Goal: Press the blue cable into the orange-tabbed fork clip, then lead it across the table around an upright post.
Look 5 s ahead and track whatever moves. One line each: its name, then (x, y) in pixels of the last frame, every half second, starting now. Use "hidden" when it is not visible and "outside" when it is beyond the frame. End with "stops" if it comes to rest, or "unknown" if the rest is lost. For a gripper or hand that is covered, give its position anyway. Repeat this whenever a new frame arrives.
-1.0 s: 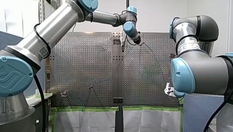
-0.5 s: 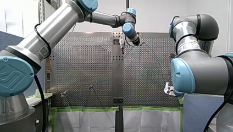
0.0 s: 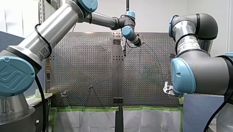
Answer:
robot's left gripper: (139, 43) (141, 41) (141, 41) (135, 39) (125, 32) (122, 25) (120, 18) (116, 10) (117, 17) (118, 29) (117, 38)

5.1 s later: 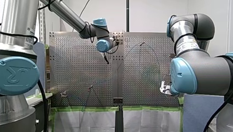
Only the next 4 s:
robot's left gripper: (117, 40) (112, 55) (108, 69) (105, 73) stops

